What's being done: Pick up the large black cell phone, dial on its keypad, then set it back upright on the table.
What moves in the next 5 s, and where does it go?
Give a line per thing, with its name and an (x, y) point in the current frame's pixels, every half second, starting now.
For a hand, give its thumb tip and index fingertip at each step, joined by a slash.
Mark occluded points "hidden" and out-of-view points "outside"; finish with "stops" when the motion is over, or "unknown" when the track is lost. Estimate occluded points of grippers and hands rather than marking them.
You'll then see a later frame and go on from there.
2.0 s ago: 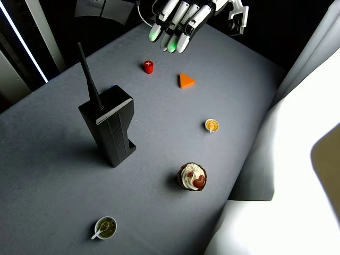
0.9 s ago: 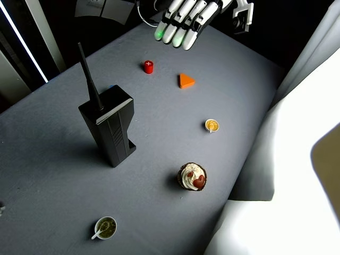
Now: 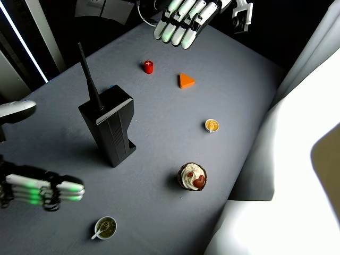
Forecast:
large black cell phone: (110, 122) (110, 122) (110, 122) (110, 122) (110, 122) (110, 125) (117, 114) (135, 93) (151, 72) (156, 57) (155, 59)
left robot hand: (36, 105)/(84, 186) (64, 99)/(108, 171) (78, 95)/(117, 171) (94, 89)/(135, 164) (108, 88)/(151, 153) (108, 98)/(142, 120) (113, 85)/(152, 105) (126, 63)/(173, 79) (142, 35)/(191, 51) (148, 15)/(198, 28) (147, 18)/(197, 32)
right robot hand: (171, 28)/(156, 38) (171, 28)/(156, 38) (171, 28)/(155, 38) (171, 28)/(155, 37) (170, 28)/(155, 37) (170, 28)/(155, 37) (172, 30)/(152, 33) (176, 36)/(146, 24) (182, 49)/(155, 28) (186, 57)/(158, 41) (193, 62)/(165, 50)

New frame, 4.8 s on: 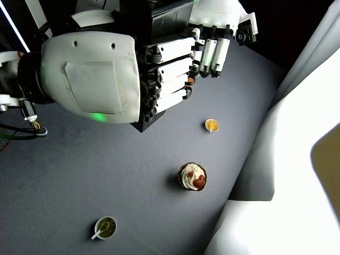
large black cell phone: (156, 57) (153, 62) (154, 61) (156, 60) (152, 63) (143, 90) (134, 100) (125, 110) (126, 111) (122, 114) (118, 119)
left robot hand: (148, 16)/(197, 30) (144, 22)/(198, 37) (146, 21)/(199, 36) (148, 19)/(199, 34) (144, 24)/(197, 39) (135, 56)/(186, 72) (126, 70)/(175, 84) (117, 83)/(164, 97) (119, 87)/(162, 99) (114, 92)/(157, 103) (111, 97)/(152, 107)
right robot hand: (194, 62)/(166, 49) (191, 64)/(163, 54) (192, 65)/(164, 55) (194, 66)/(166, 56) (189, 63)/(158, 53) (172, 54)/(140, 44) (172, 44)/(142, 34) (166, 39)/(144, 42) (161, 35)/(142, 42) (159, 33)/(141, 40) (157, 31)/(139, 39)

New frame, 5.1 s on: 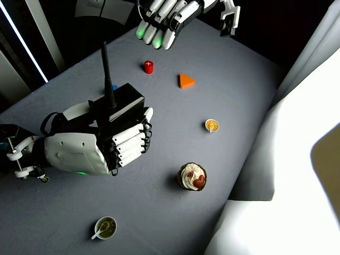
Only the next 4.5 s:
left robot hand: (110, 98)/(151, 108) (109, 97)/(150, 106) (105, 98)/(146, 106) (105, 98)/(146, 106) (105, 98)/(147, 106) (105, 94)/(158, 115) (107, 81)/(163, 129) (87, 73)/(151, 137) (68, 83)/(129, 149) (22, 104)/(64, 189)
right robot hand: (157, 30)/(139, 38) (163, 41)/(145, 49) (159, 47)/(141, 56) (157, 48)/(139, 57) (157, 47)/(139, 56) (158, 46)/(139, 55) (158, 47)/(140, 56) (160, 47)/(142, 56) stops

